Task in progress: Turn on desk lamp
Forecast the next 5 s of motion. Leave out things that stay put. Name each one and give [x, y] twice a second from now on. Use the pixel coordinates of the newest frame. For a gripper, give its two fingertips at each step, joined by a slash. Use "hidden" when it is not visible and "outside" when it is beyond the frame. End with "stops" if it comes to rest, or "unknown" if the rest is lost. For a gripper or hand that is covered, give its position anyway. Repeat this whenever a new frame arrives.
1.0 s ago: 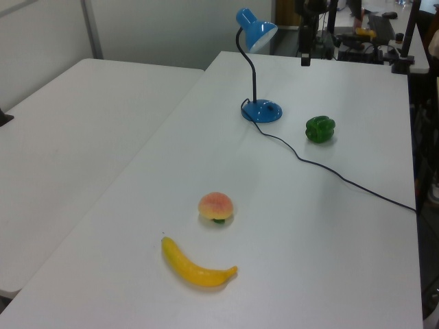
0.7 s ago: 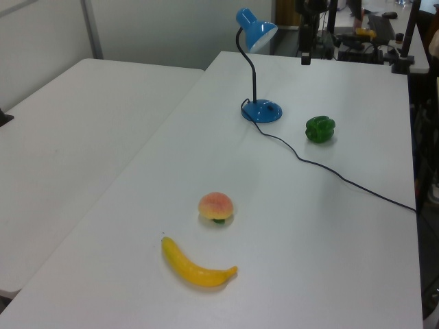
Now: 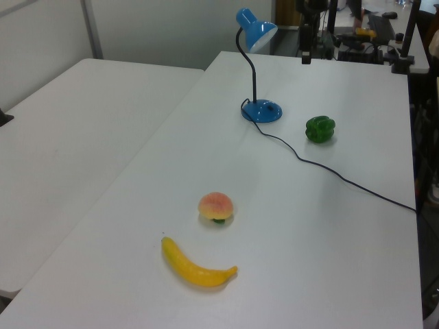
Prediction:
gripper: [311, 48]/[306, 63] [309, 57]/[307, 62] [308, 60]/[308, 60] [311, 68]/[310, 68] [304, 93]/[303, 93] [295, 105]/[295, 106] [287, 111]/[286, 111] [279, 105]/[279, 106] [274, 104]/[274, 105] [272, 104]/[272, 105] [270, 103]/[270, 104]

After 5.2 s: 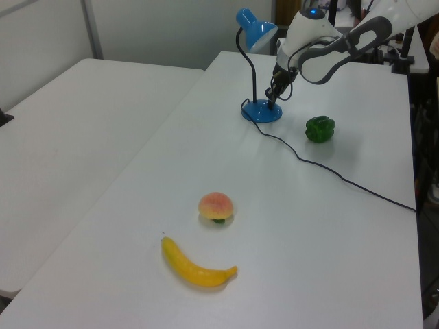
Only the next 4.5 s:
gripper: [270, 104]/[270, 104] [270, 104]/[269, 104] [269, 104]/[269, 104] [269, 104]/[268, 104] [271, 103]/[271, 103] [284, 103]/[284, 103] [288, 92]/[288, 92] [304, 78]/[304, 78] [311, 63]/[310, 65] [322, 58]/[314, 70]

